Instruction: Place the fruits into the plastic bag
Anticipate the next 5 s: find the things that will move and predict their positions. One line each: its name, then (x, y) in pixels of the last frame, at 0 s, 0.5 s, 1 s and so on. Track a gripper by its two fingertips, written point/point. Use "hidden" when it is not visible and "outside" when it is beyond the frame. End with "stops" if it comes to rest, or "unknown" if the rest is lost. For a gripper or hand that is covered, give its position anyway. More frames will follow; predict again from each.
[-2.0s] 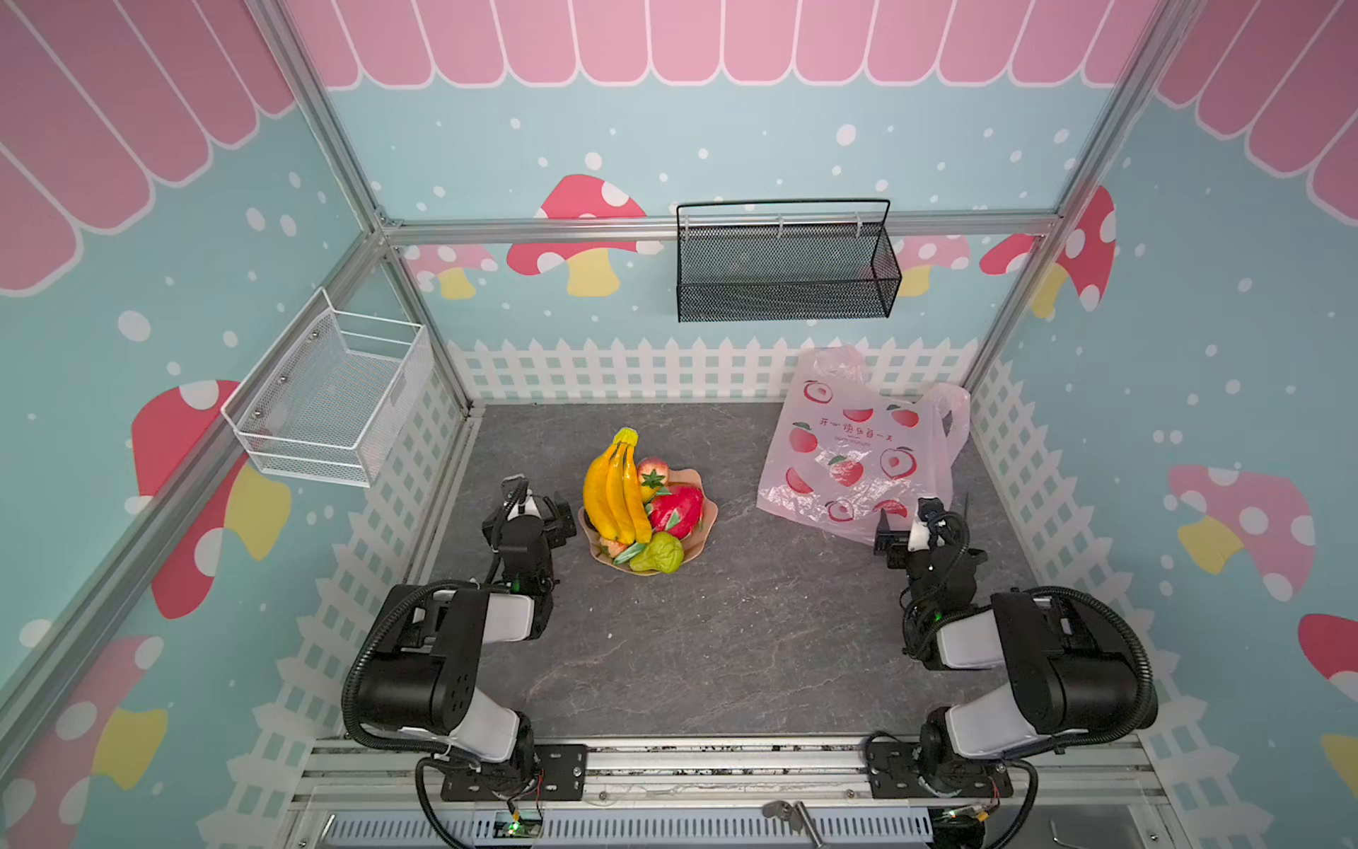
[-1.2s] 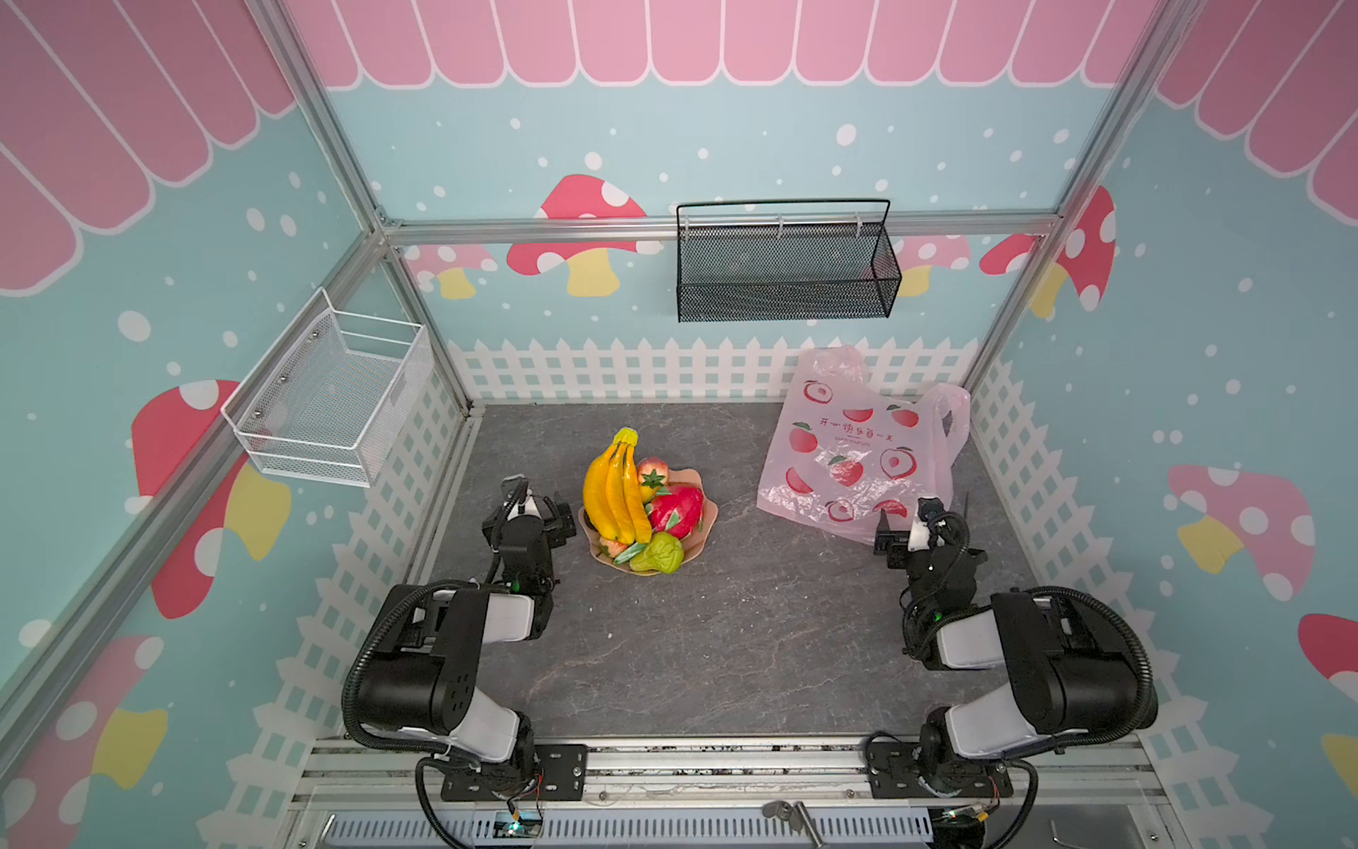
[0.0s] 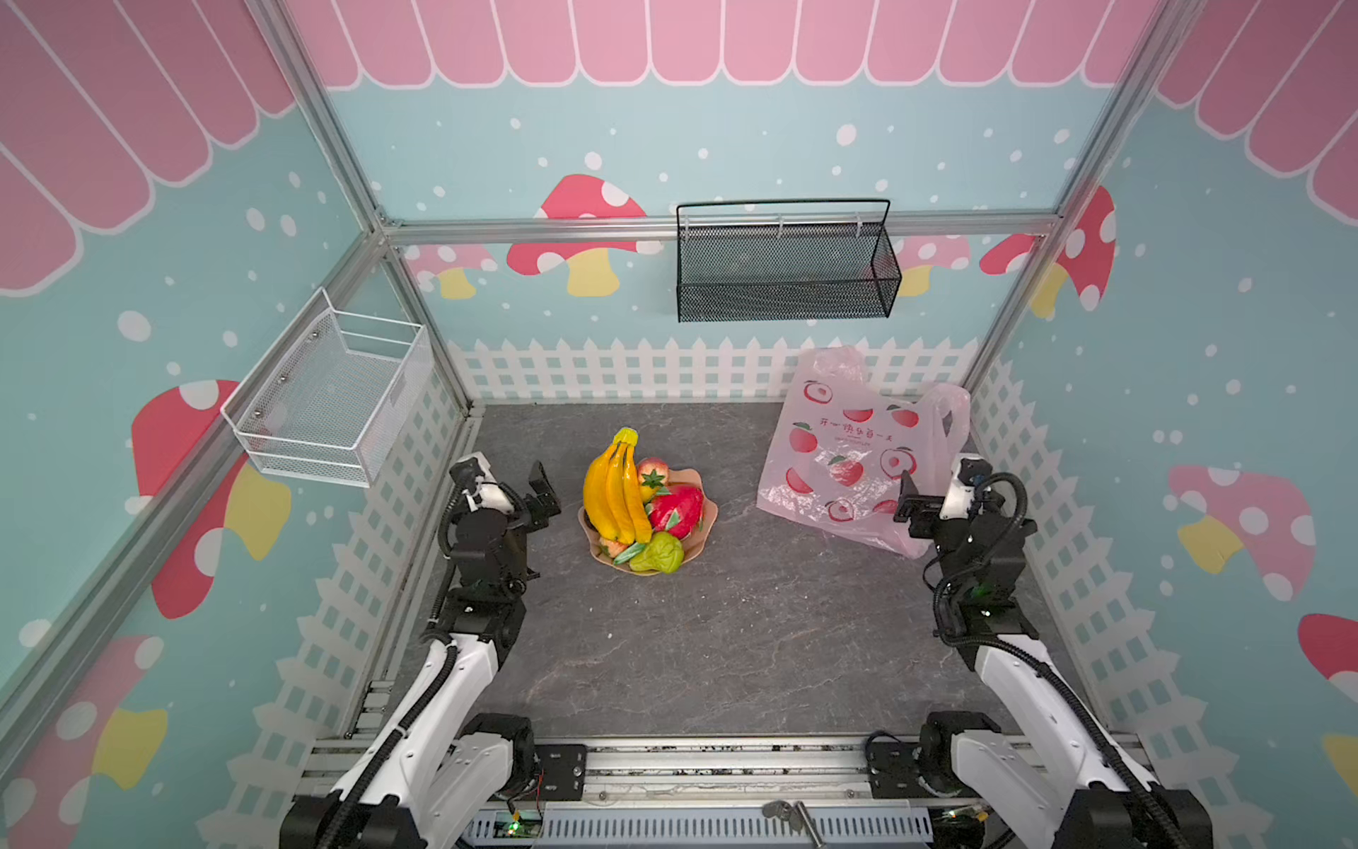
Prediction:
pink plastic bag: (859, 452) (859, 452) (859, 452) (858, 455) (844, 468) (819, 486) (819, 501) (819, 507) (819, 507) (824, 504) (837, 495)
robot's left gripper: (482, 483)/(539, 464) (555, 473)/(604, 458) (610, 502)/(658, 493) (609, 505)/(656, 495) (607, 506)/(654, 496) (633, 501)/(681, 493) (655, 501)/(705, 495) (675, 506)/(726, 504) (668, 505)/(720, 504) (677, 504)/(728, 503) (681, 505)/(733, 505)
robot's right gripper: (906, 471)/(963, 477) (885, 459)/(931, 474) (905, 505)/(939, 530) (900, 521)/(916, 535) (861, 543)/(861, 543) (781, 539)/(793, 562) (781, 452)/(809, 472) (871, 435)/(905, 445) (853, 452)/(877, 459) (863, 461)/(864, 461) (903, 398)/(903, 398)

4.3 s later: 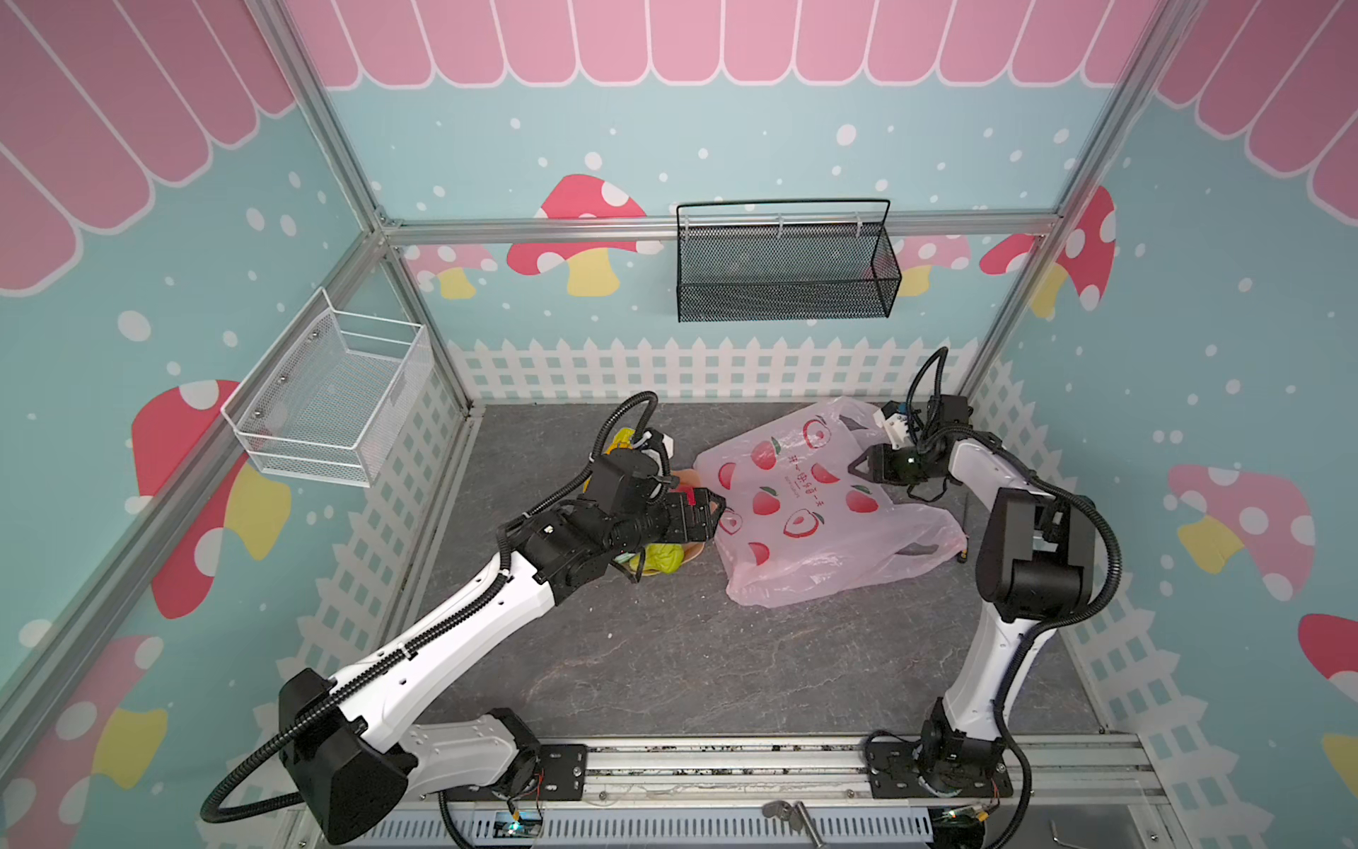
pink plastic bag: (819, 507) (832, 498) (845, 489) (845, 486) (806, 503) (813, 509) (813, 507) (813, 507) (797, 498) (789, 481) (802, 488)
robot's left gripper: (671, 505)/(723, 504) (680, 505)/(731, 505) (688, 504)/(739, 503) (706, 510)/(755, 509) (709, 516)/(757, 509) (708, 495)/(758, 488) (679, 471)/(729, 463) (671, 470)/(721, 462) (662, 478)/(713, 470) (664, 481)/(716, 477) (730, 528)/(783, 549)
robot's right gripper: (855, 465)/(868, 469) (883, 424)/(883, 424) (921, 378)/(921, 378) (861, 433)/(862, 443) (857, 418)/(872, 452) (807, 484)/(846, 469) (823, 539)/(843, 501) (808, 546)/(820, 506) (791, 478)/(792, 477) (788, 404)/(788, 404) (785, 419)/(785, 419)

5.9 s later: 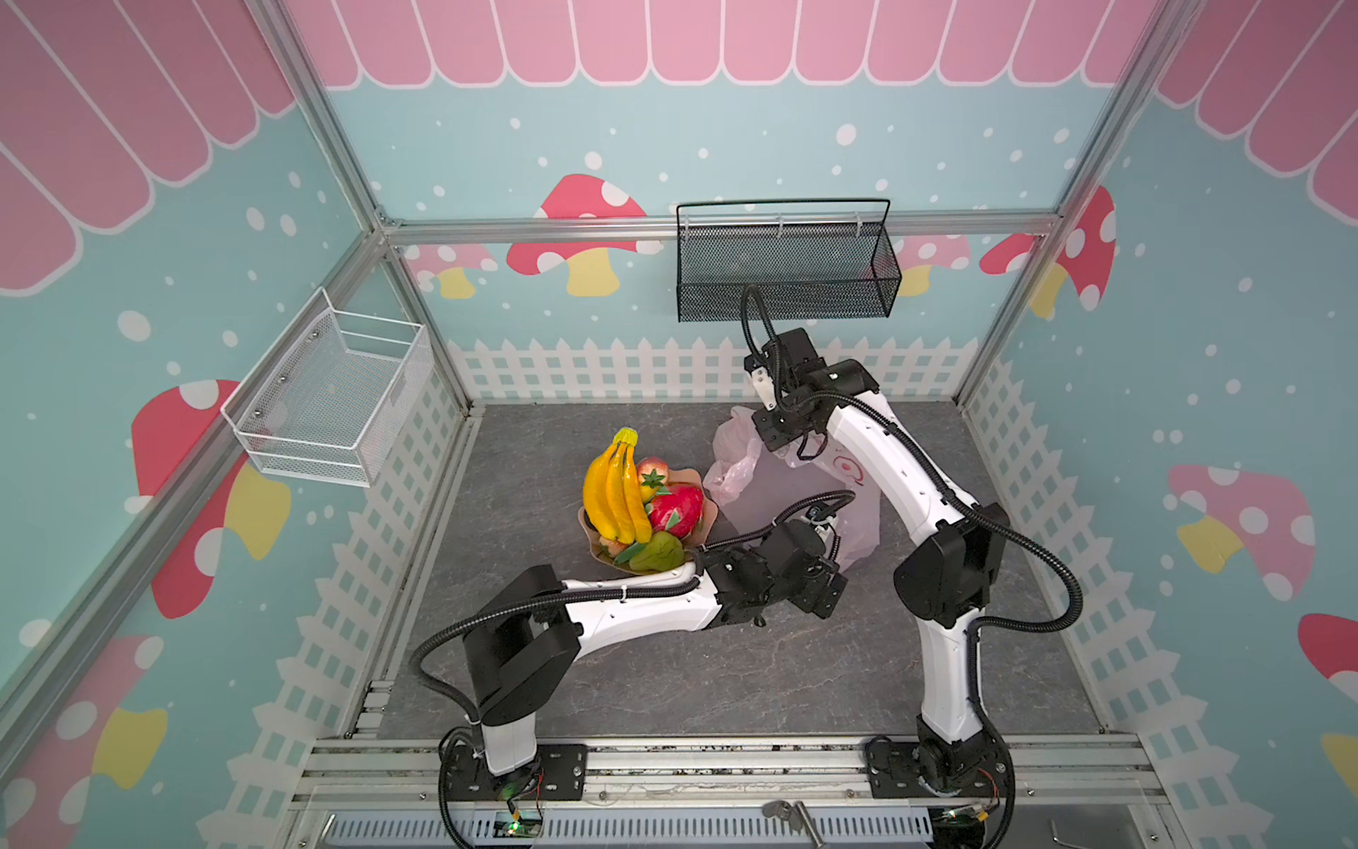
pink plastic bag: (798, 486) (802, 487) (825, 492) (803, 511) stops
robot's left gripper: (797, 550)/(844, 582) (824, 563)/(825, 564) (807, 561)/(807, 561) (744, 566)/(749, 571) (719, 545)/(749, 577) (634, 488)/(681, 493) (554, 510)/(602, 486) (569, 470)/(616, 464) (588, 442)/(627, 446) (610, 432)/(640, 438) (619, 436)/(634, 440)
robot's right gripper: (775, 428)/(775, 428) (782, 428)/(782, 428) (822, 429)/(822, 429) (807, 430)/(807, 430) (804, 434)/(804, 434) (802, 426)/(802, 426) (799, 425)/(799, 425) (797, 427)/(797, 427) (798, 436)/(798, 436) stops

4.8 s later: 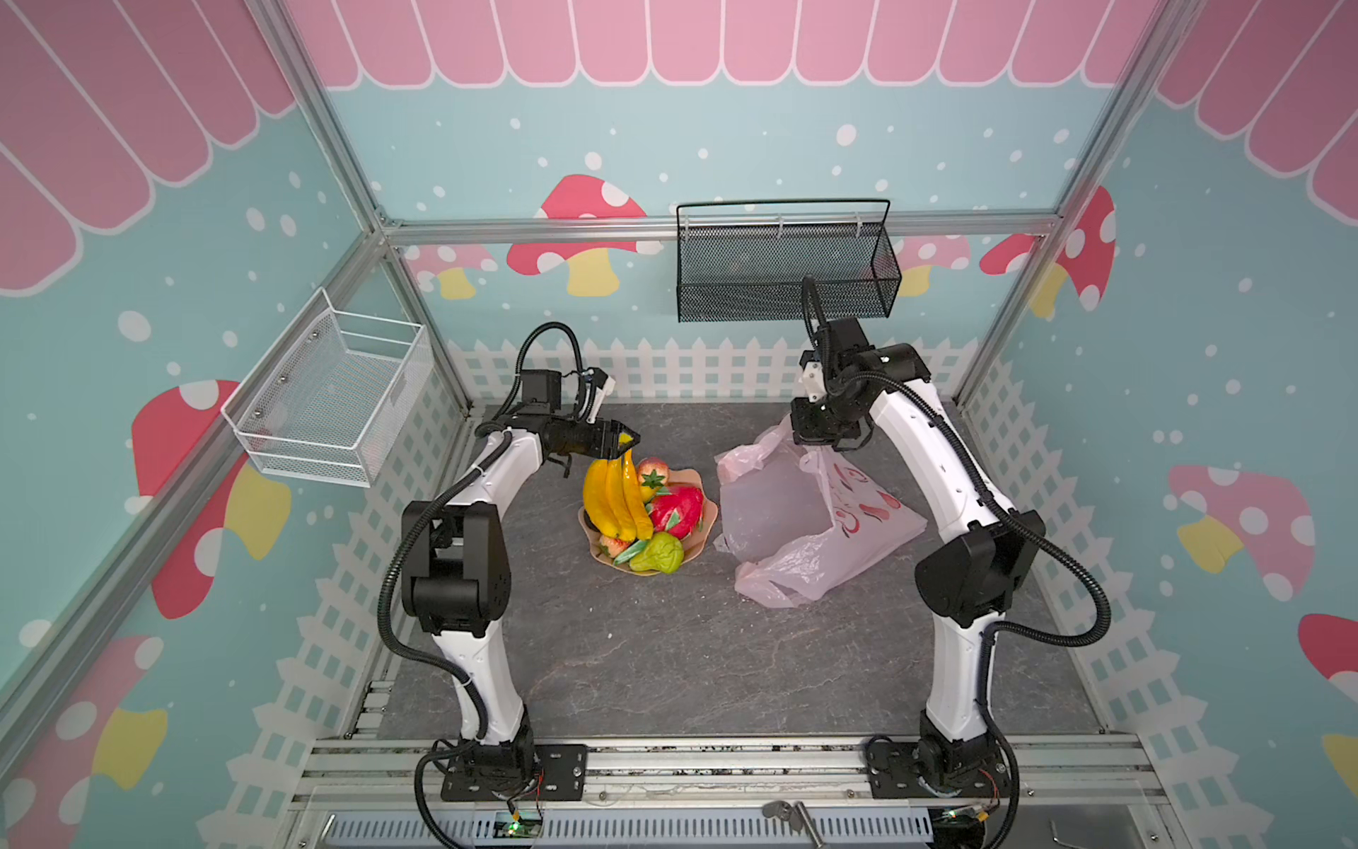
yellow banana bunch: (615, 490) (622, 488) (615, 470) (646, 489) (679, 514) (709, 513) (736, 517) (749, 545) (771, 580) (792, 578) (793, 558)
robot's left gripper: (616, 434)/(637, 439) (620, 438)/(624, 439) (609, 413)/(612, 414) (609, 398)/(613, 399) (620, 449)/(624, 448) (654, 449)/(659, 448) (684, 457)/(688, 456) (696, 484)/(700, 484) (734, 504)/(738, 504) (760, 495)/(764, 495) (729, 468)/(733, 467)

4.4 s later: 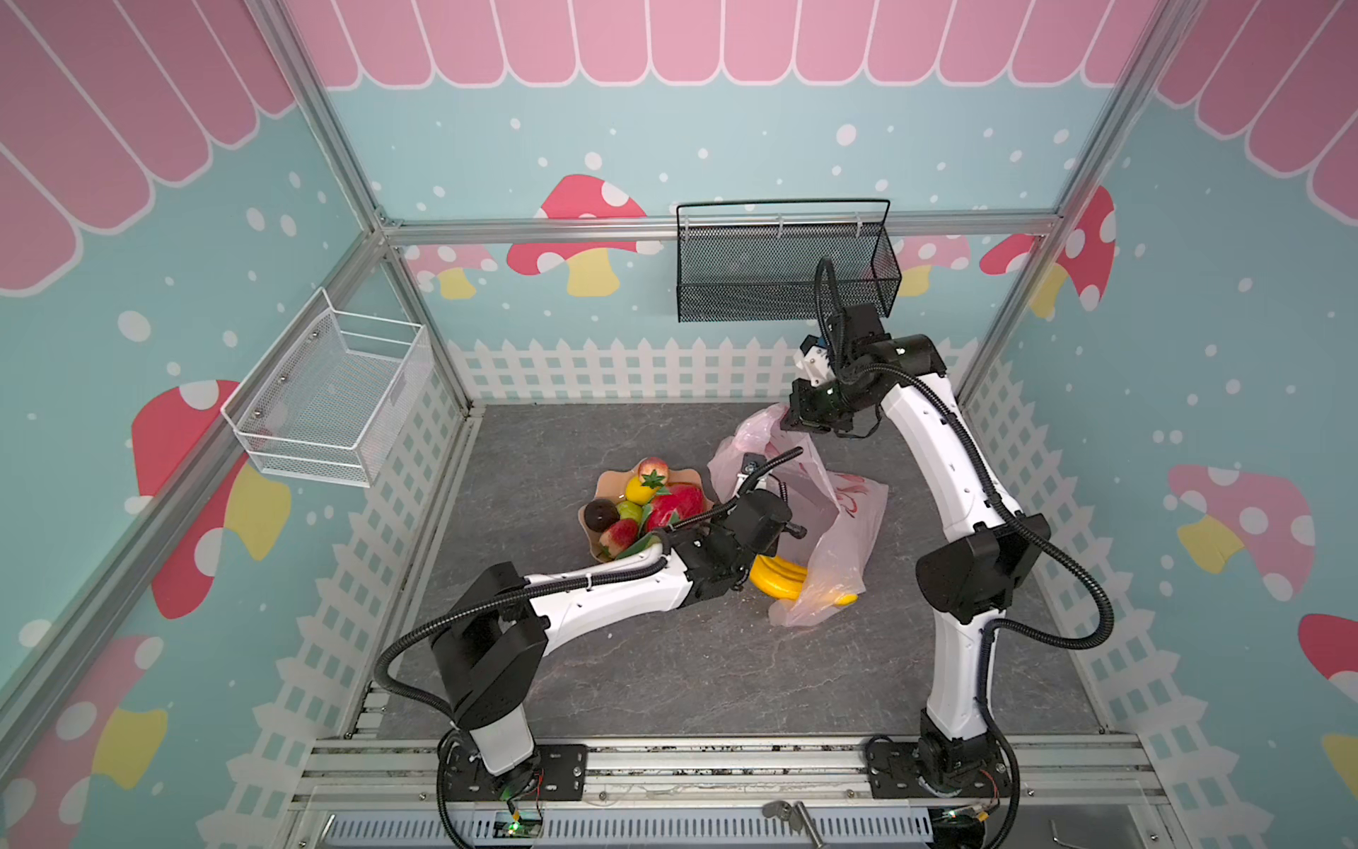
pink plastic bag: (800, 514) (792, 519) (783, 524) (778, 531) (794, 541) (794, 542) (783, 538) (745, 540) (739, 526) (750, 507) (751, 499)
yellow banana bunch: (791, 582) (793, 562) (794, 542) (797, 526) (806, 542) (807, 554) (801, 558) (774, 584) (762, 581) (766, 571) (770, 567)
robot's left gripper: (756, 503)/(759, 504) (734, 472)/(738, 472) (739, 466)/(742, 465) (741, 491)/(745, 490) (765, 501)/(773, 500) (752, 508)/(780, 503) (742, 504)/(774, 499) (681, 542)/(715, 541) (695, 509)/(729, 509) (724, 464)/(756, 464) (715, 439)/(744, 437)
robot's right gripper: (785, 424)/(785, 424) (780, 430)/(780, 430) (771, 437)/(771, 437) (762, 442)/(762, 442) (760, 442)/(760, 442) (760, 446)/(760, 446) (765, 442)/(765, 442) (755, 445)/(755, 445) (770, 429)/(770, 429) (835, 417)/(835, 417) (827, 418)/(827, 418)

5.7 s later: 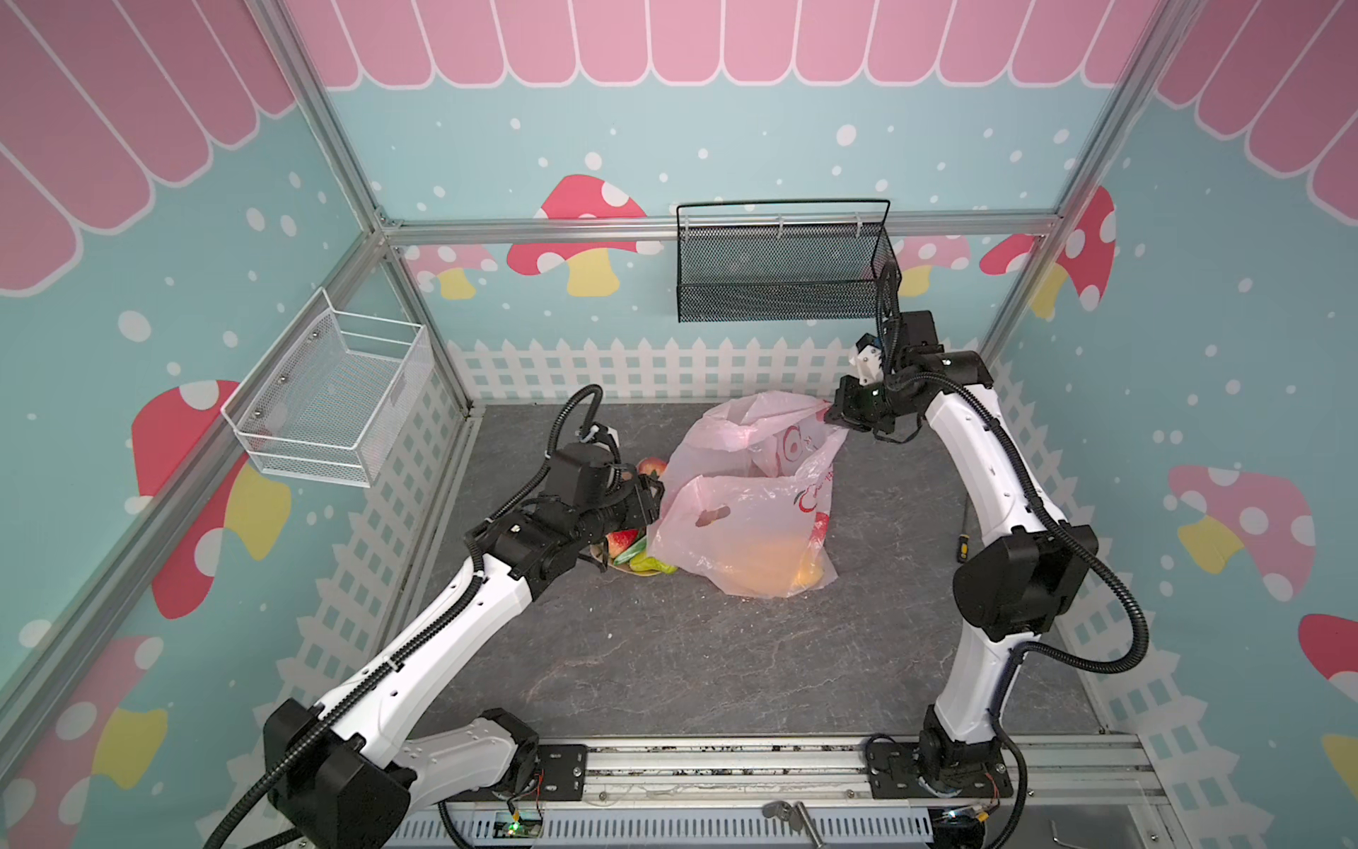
pink plastic bag: (751, 499) (751, 499) (758, 501) (782, 499) (811, 494) (805, 493) (792, 494) (789, 495) (791, 499) (790, 489) (791, 486)
yellow banana bunch: (770, 567) (770, 567) (771, 567) (785, 564) (807, 558) stops
robot's left gripper: (630, 494)/(662, 488) (659, 514)/(692, 512) (678, 519)/(709, 525) (729, 527)/(730, 527) (765, 521)/(766, 521) (740, 528)/(765, 539) (713, 463)/(750, 473) (738, 443)/(773, 466) (749, 425)/(780, 454) (771, 397)/(772, 398) (768, 383)/(769, 383)
robot's right gripper: (828, 416)/(828, 416) (830, 417)/(830, 417) (830, 419)/(830, 419) (840, 418)/(840, 418) (883, 412)/(883, 412) (870, 410)/(870, 410) (863, 405)/(863, 405) (861, 407)/(861, 407) (858, 410)/(858, 410) (854, 410)/(854, 410) (843, 381)/(878, 394)

